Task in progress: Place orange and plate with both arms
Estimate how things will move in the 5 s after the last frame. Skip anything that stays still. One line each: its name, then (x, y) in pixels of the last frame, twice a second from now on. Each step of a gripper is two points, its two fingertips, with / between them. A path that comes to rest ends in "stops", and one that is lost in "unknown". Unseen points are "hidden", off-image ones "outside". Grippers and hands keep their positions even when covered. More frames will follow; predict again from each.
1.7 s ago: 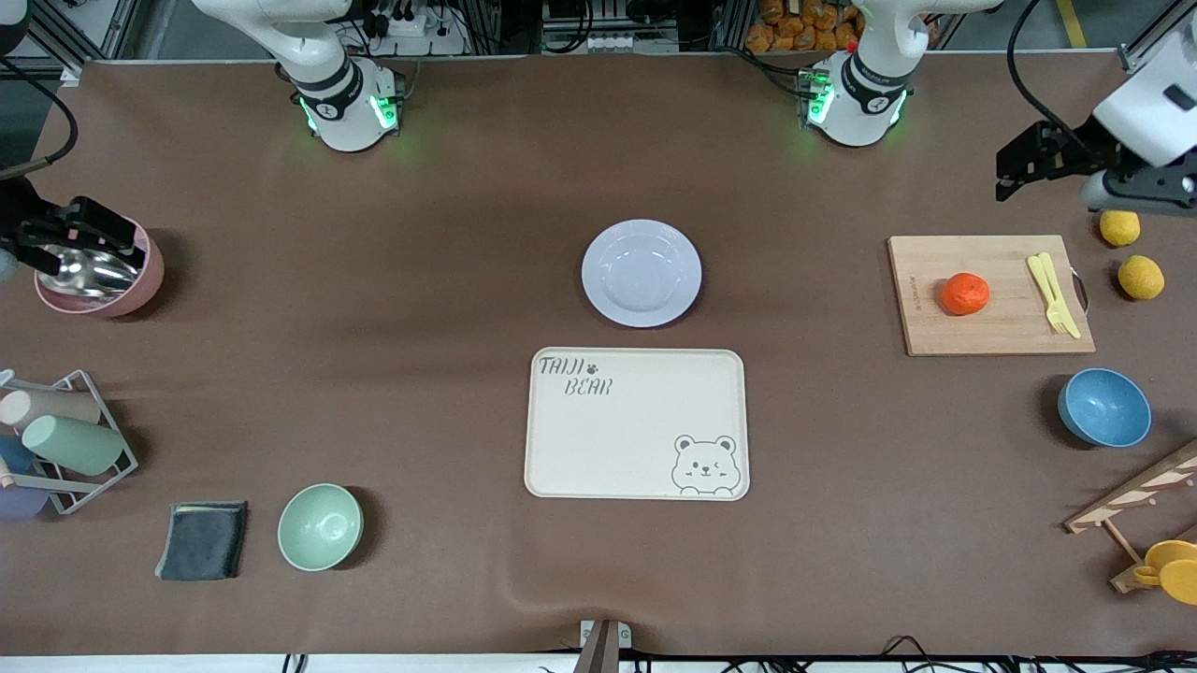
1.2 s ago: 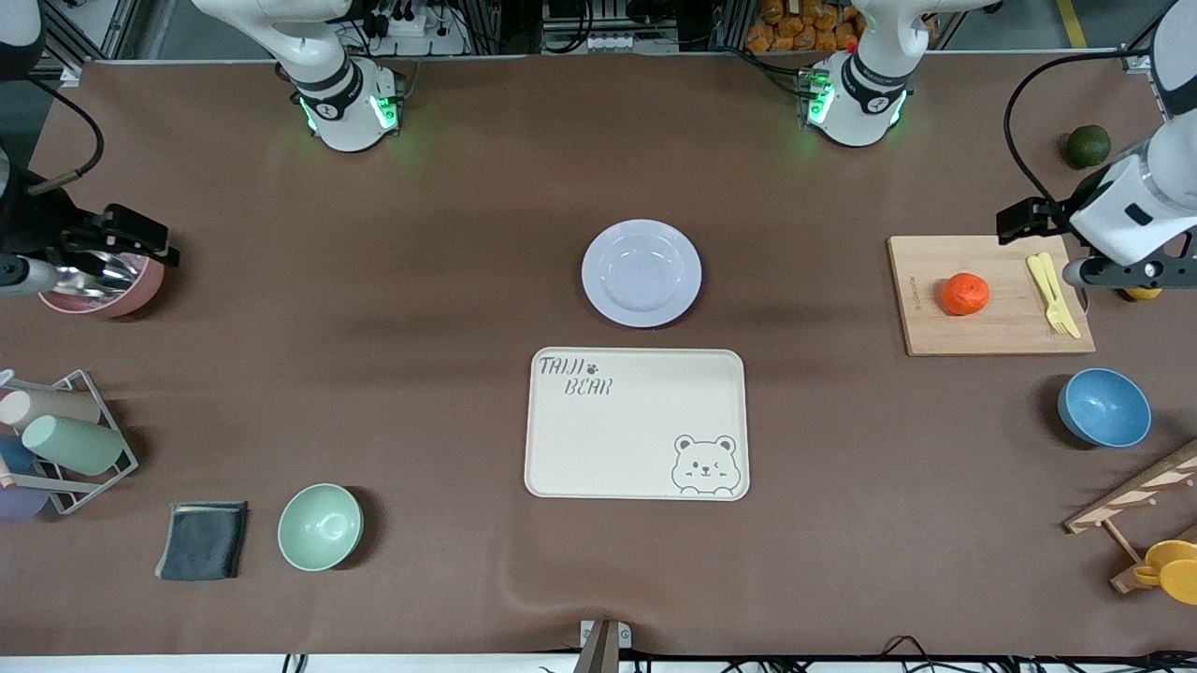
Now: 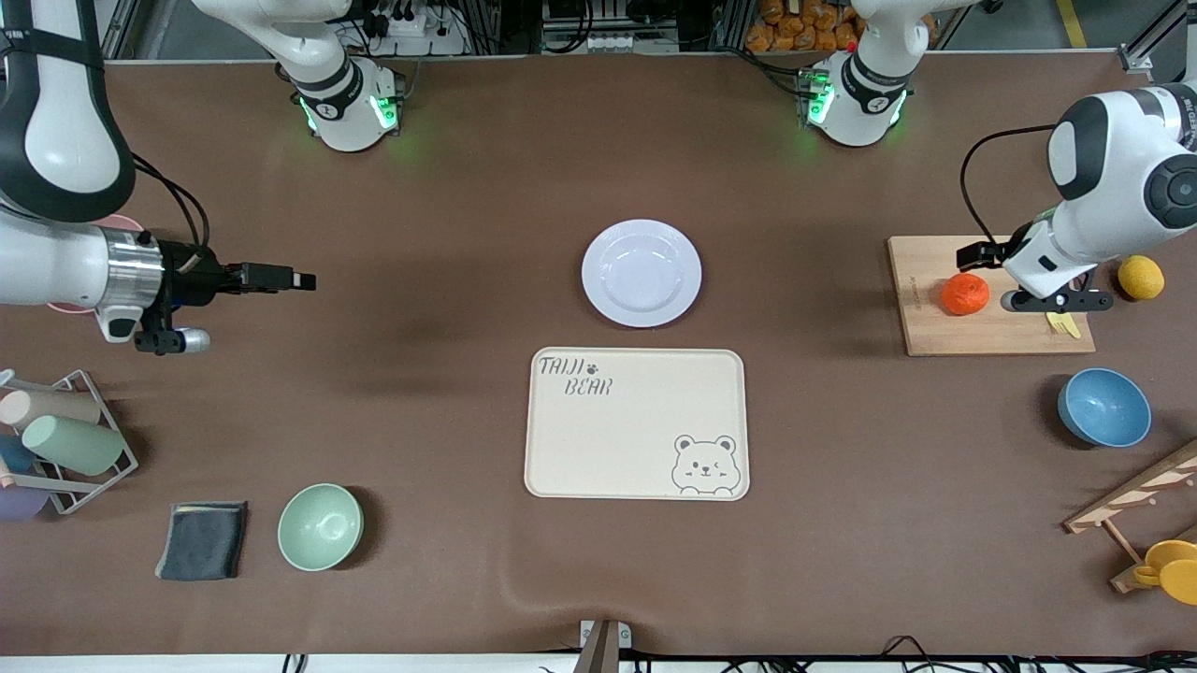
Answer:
orange: (963, 293) (963, 293) (963, 293) (963, 293) (963, 293) (966, 297) (968, 301) (939, 298) hidden hidden hidden
robot's left gripper: (966, 267)/(1024, 266) (959, 286)/(1014, 289) (950, 296)/(1003, 301) (945, 296)/(997, 301) (946, 293)/(991, 298) (951, 294)/(988, 299) (954, 299)/(991, 303) (938, 310)/(979, 312) (808, 291)/(849, 285) (679, 272)/(715, 262) (636, 268)/(671, 259)
robot's right gripper: (279, 285)/(314, 282) (322, 293)/(352, 293) (354, 305)/(380, 306) (380, 306)/(404, 308) (408, 305)/(430, 305) (453, 301)/(476, 296) (471, 303)/(490, 293) (489, 302)/(505, 291) (502, 297)/(518, 286) (521, 295)/(542, 283) (530, 299)/(549, 287)

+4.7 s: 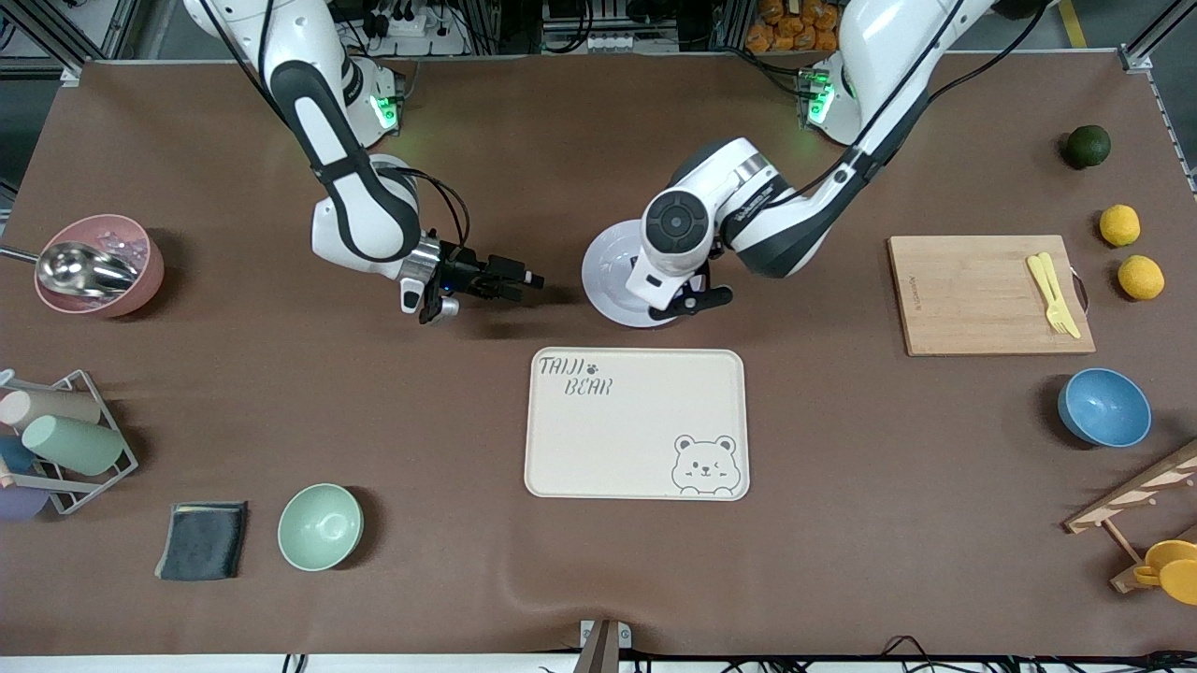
orange: hidden hidden hidden hidden hidden (632, 269) (632, 269) (638, 272) (645, 276) (652, 280) (665, 284)
robot's left gripper: (658, 270)/(695, 260) (632, 267)/(667, 258) (614, 268)/(648, 261) (620, 276)/(654, 268) (613, 279)/(658, 268) (645, 286)/(698, 269) (768, 312)/(830, 295) (855, 279)/(926, 274) (956, 220)/(1037, 227) (997, 186)/(1081, 198) (1019, 180)/(1105, 194)
robot's right gripper: (523, 296)/(543, 284) (534, 297)/(552, 285) (536, 296)/(555, 284) (537, 296)/(555, 284) (539, 295)/(558, 282) (552, 287)/(570, 275) (561, 285)/(576, 275) (589, 278)/(603, 270) (594, 277)/(601, 273) (604, 275)/(605, 275) (616, 275)/(617, 275)

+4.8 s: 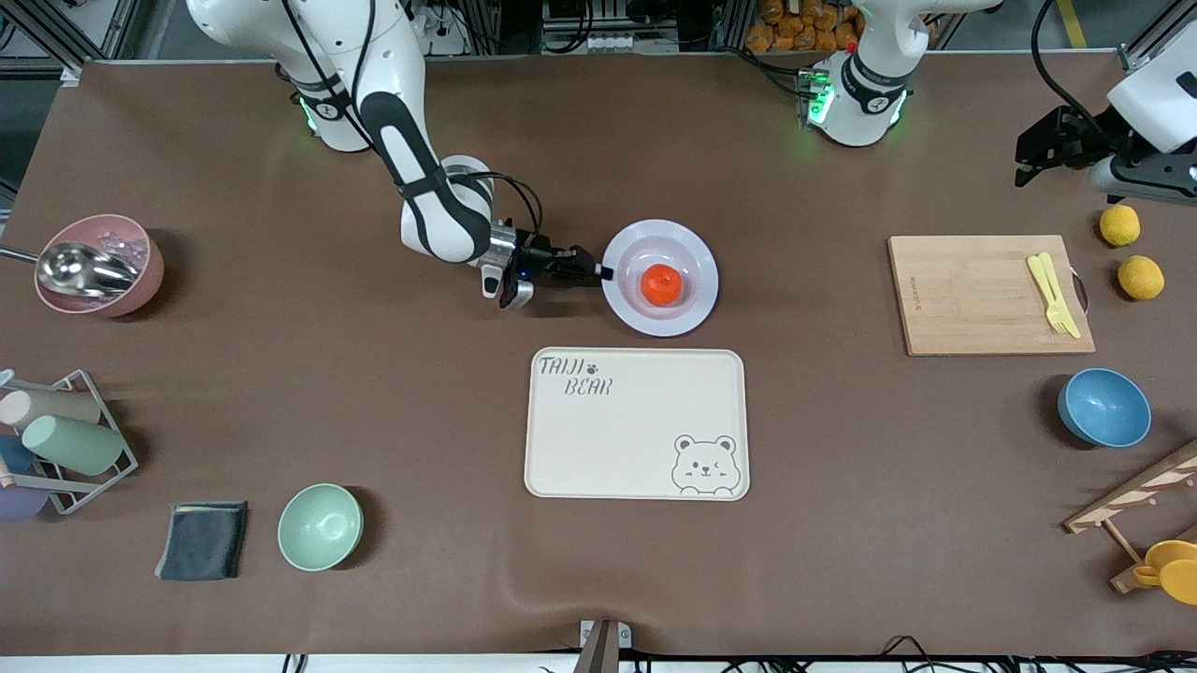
orange: (660, 284) (674, 284) (676, 305) (653, 366) (634, 415) (632, 425) stops
white round plate: (660, 277) (673, 277) (676, 298) (654, 359) (636, 407) (630, 412) stops
robot's right gripper: (612, 275)/(613, 275) (623, 274)/(624, 273) (622, 291)/(623, 291) (595, 357)/(595, 356) (585, 393)/(585, 393) (578, 398)/(578, 398) (571, 399)/(576, 400) (559, 397)/(570, 400) (548, 397)/(565, 403) (489, 398)/(512, 405) (405, 400)/(438, 409)

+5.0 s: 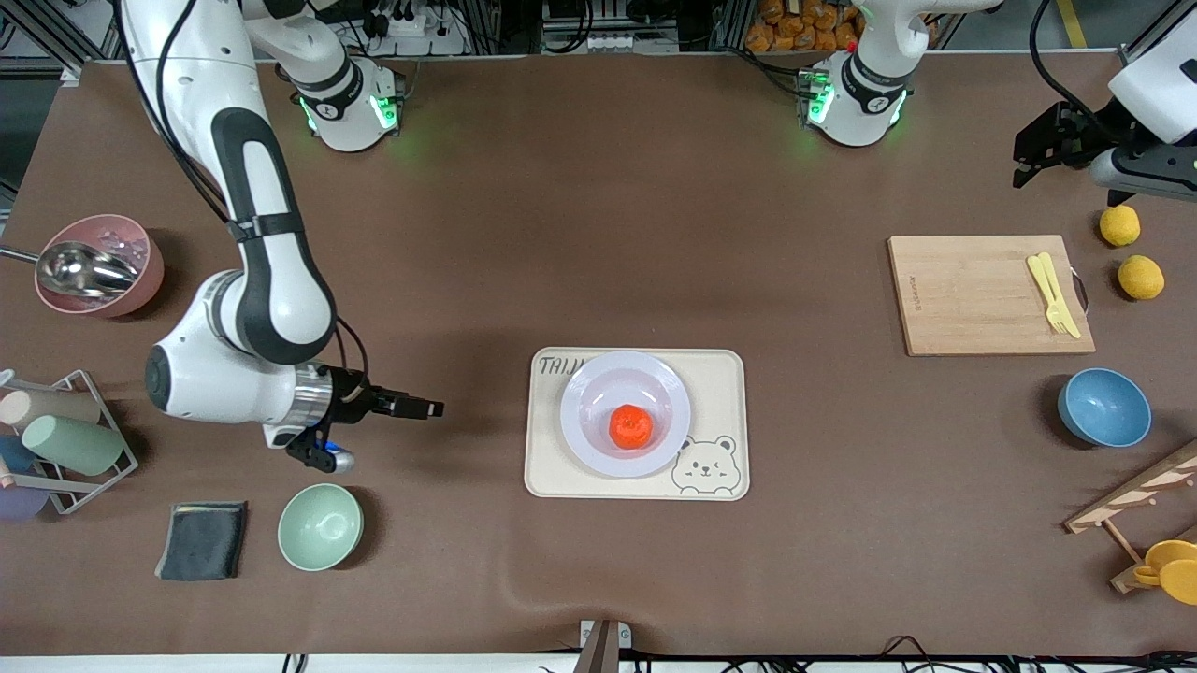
robot's right gripper: (409, 400)/(441, 409) (330, 404)/(364, 406) (240, 402)/(279, 394) (173, 390)/(213, 375) (120, 375)/(164, 352) (110, 308)/(167, 293) (76, 244)/(150, 233) (76, 248)/(150, 240) (96, 260)/(167, 252) (98, 263)/(169, 255) (89, 267)/(163, 261)

